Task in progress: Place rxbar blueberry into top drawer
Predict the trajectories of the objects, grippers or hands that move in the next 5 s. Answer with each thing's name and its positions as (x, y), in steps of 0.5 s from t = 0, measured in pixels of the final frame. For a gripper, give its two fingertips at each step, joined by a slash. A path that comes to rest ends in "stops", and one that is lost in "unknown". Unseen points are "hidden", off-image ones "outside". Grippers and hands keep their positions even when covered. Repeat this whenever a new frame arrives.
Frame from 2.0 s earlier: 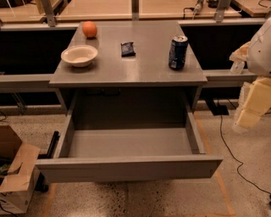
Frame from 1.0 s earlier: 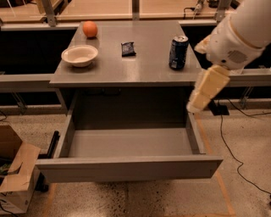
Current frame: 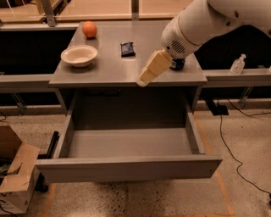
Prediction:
robot gripper: (141, 84)/(163, 39) (135, 82)/(158, 41) (126, 73)/(148, 38) (122, 68)/(143, 38) (122, 68)/(142, 42) (120, 67)/(141, 42) (112, 63)/(135, 42) (105, 54)/(129, 39) (107, 53)/(129, 41) (110, 54)/(130, 43) (112, 53)/(130, 44)

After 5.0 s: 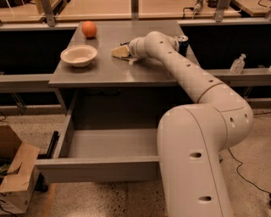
robot gripper: (112, 53)/(130, 44) (115, 52)/(126, 46) (117, 52)/(124, 47) stops

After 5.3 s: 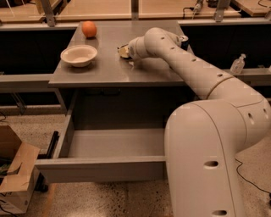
dark blue rxbar blueberry: (126, 52) (126, 52) (126, 53) (126, 53) (126, 53) (125, 53) (122, 56) (122, 60) (120, 64) (117, 67) (114, 70)
robot gripper: (119, 51)/(122, 48) (113, 55)/(125, 46) (107, 58)/(127, 45) (107, 59)/(128, 44) (110, 58)/(127, 46) (115, 57)/(123, 50) (116, 58)/(119, 55) (116, 60)/(119, 57) (114, 64)/(117, 60) (112, 67)/(115, 63) (109, 71)/(112, 68)

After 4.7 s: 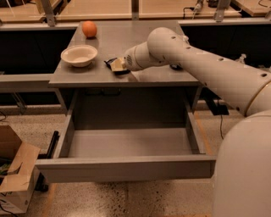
dark blue rxbar blueberry: (117, 67) (112, 72) (110, 74) (110, 74) (110, 74) (110, 74) (110, 74) (109, 75) stops
robot gripper: (111, 67)/(114, 63) (108, 74)/(111, 70) (106, 76)/(109, 72) (106, 76)/(109, 72) (106, 76)/(109, 72) (106, 76)/(109, 72) (106, 76)/(109, 72) (105, 77)/(108, 73) (100, 81)/(111, 69) (92, 83)/(116, 63) (97, 82)/(113, 67)

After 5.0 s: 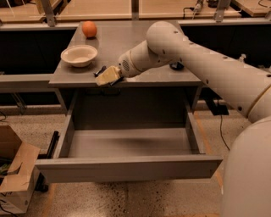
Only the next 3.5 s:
dark blue rxbar blueberry: (108, 76) (107, 77) (102, 85) (98, 96) (99, 106) (102, 119) (111, 135) (113, 143)
robot gripper: (97, 82)/(113, 67) (103, 80)/(108, 73) (101, 82)/(104, 78) (99, 87)/(102, 84) (100, 98)/(103, 95) (104, 110)/(106, 108) (112, 127)/(114, 124) (115, 135)/(117, 132)

